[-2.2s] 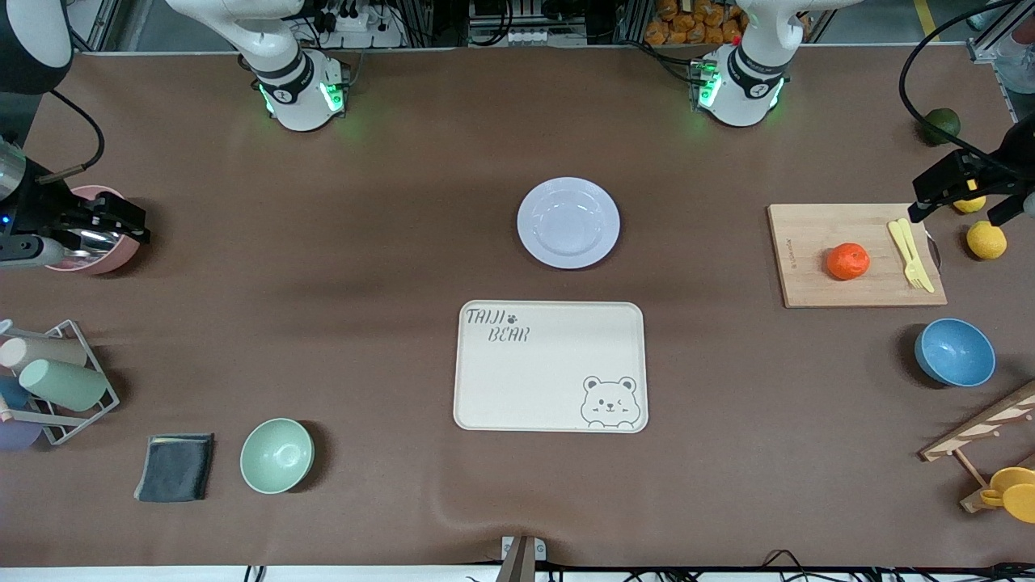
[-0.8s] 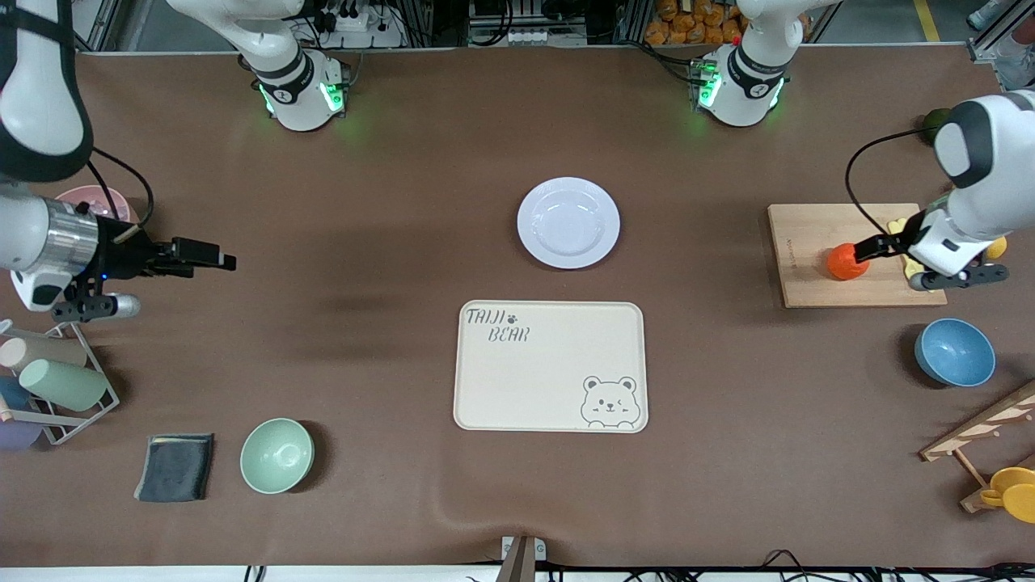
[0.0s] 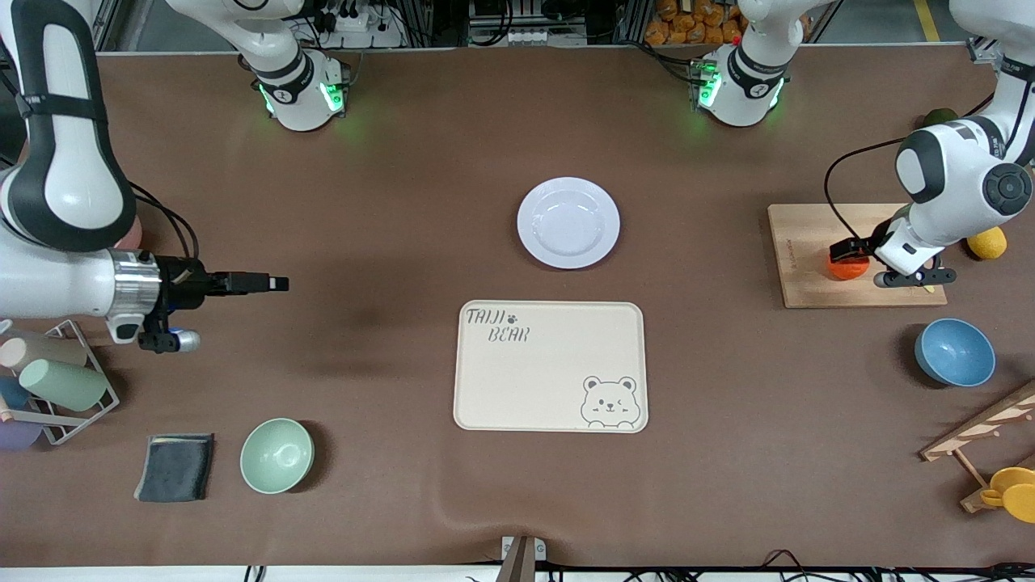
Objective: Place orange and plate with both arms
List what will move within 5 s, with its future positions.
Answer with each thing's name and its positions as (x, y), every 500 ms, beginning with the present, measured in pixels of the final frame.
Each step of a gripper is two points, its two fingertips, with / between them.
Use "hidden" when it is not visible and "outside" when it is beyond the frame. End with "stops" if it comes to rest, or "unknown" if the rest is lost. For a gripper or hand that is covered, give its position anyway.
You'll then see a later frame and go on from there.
orange: (847, 262) (847, 262) (828, 274) (744, 271) hidden hidden hidden hidden (571, 223) stops
robot's left gripper: (834, 260)/(876, 257) (827, 263)/(863, 261) (821, 276)/(854, 275) (726, 276)/(759, 275) (626, 241)/(658, 235) (568, 208)/(598, 198) (562, 221)/(590, 211) (554, 233)/(588, 218) (568, 242)/(606, 223) (606, 260)/(649, 235) (697, 303)/(746, 281)
robot's right gripper: (259, 286)/(288, 285) (304, 293)/(328, 295) (330, 290)/(351, 295) (359, 279)/(376, 283) (388, 273)/(405, 276) (414, 263)/(435, 264) (454, 250)/(474, 248) (469, 246)/(488, 240) (490, 240)/(507, 234) (503, 236)/(519, 227) (511, 234)/(526, 225)

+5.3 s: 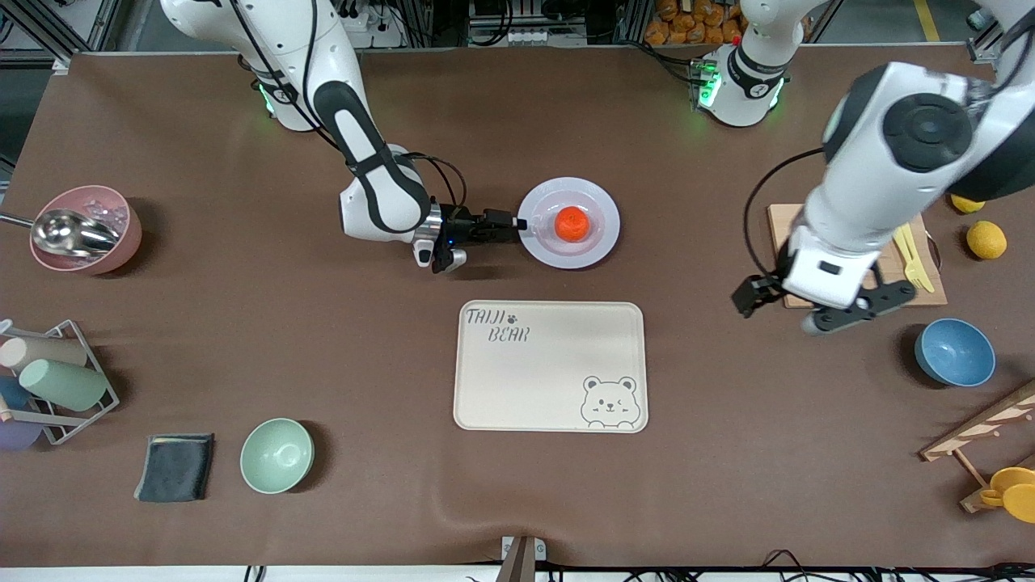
orange: (571, 223) (571, 223) (571, 223) (577, 225) (593, 226) (598, 249) (600, 296) (580, 339) (570, 358) (567, 370) (566, 370)
white round plate: (568, 223) (568, 223) (568, 223) (573, 222) (584, 219) (587, 241) (591, 283) (571, 326) (564, 345) (561, 359) (558, 360)
robot's left gripper: (744, 311)/(798, 292) (825, 302)/(886, 286) (852, 284)/(915, 275) (900, 262)/(969, 255) (891, 242)/(959, 236) (877, 241)/(944, 236) (877, 233)/(942, 228) (876, 234)/(941, 229) (876, 241)/(941, 236) stops
robot's right gripper: (512, 233)/(527, 224) (521, 227)/(534, 219) (527, 225)/(537, 219) (537, 219)/(538, 218) (548, 215)/(548, 215) (549, 234)/(550, 233) (551, 274)/(552, 273) (535, 314)/(536, 314) (528, 327)/(529, 327) (526, 342)/(526, 342) (517, 341)/(525, 344)

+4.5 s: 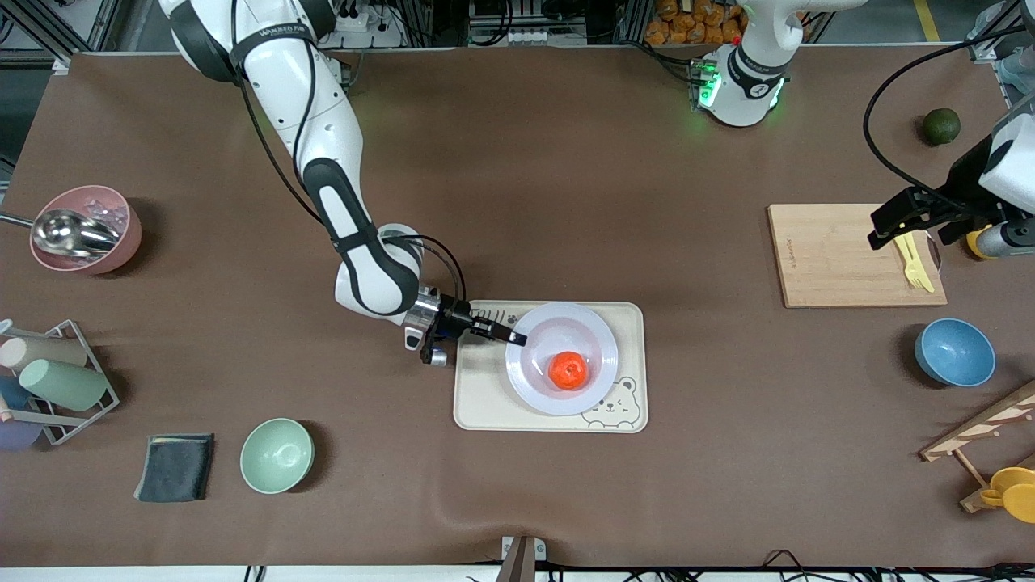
robot's left gripper: (875, 244)/(939, 239) (874, 244)/(939, 239) (874, 243)/(939, 238) (872, 242)/(937, 237) (871, 241)/(936, 237) (872, 240)/(937, 236) (876, 240)/(941, 235) (872, 233)/(937, 228) (878, 222)/(945, 218) (879, 215)/(946, 211) (882, 209)/(950, 205)
robot's right gripper: (526, 341)/(527, 341) (517, 342)/(525, 345) (517, 338)/(526, 343) (504, 341)/(517, 347) (483, 344)/(499, 350) (442, 341)/(460, 346) (372, 332)/(395, 338) (285, 322)/(312, 327) (239, 308)/(267, 312) (197, 297)/(229, 295) (153, 284)/(190, 277)

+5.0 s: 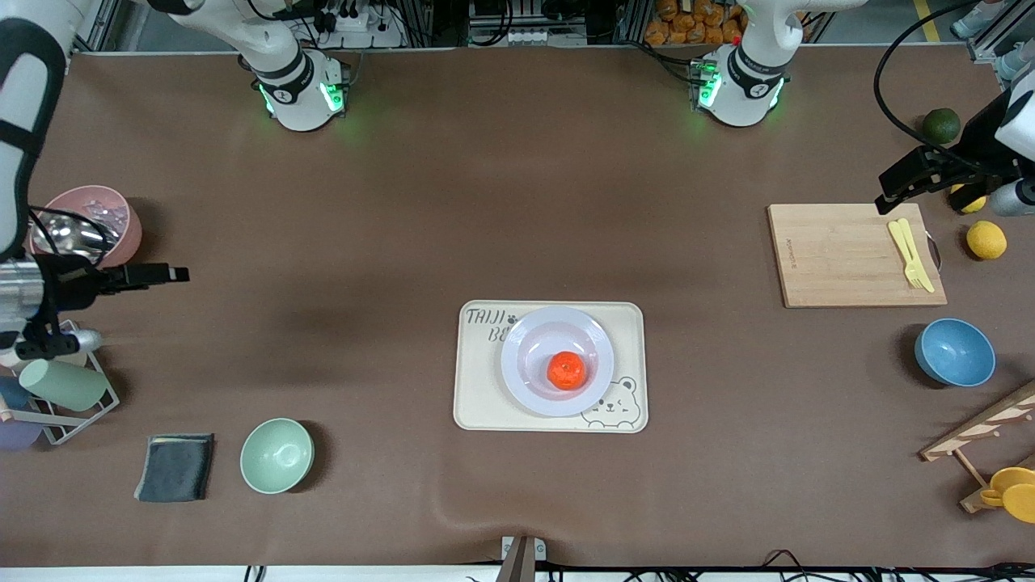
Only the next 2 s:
robot's right gripper: (147, 281)/(185, 273) (88, 234)/(139, 222) (80, 180)/(148, 173) (58, 193)/(127, 188) (69, 203)/(136, 199)

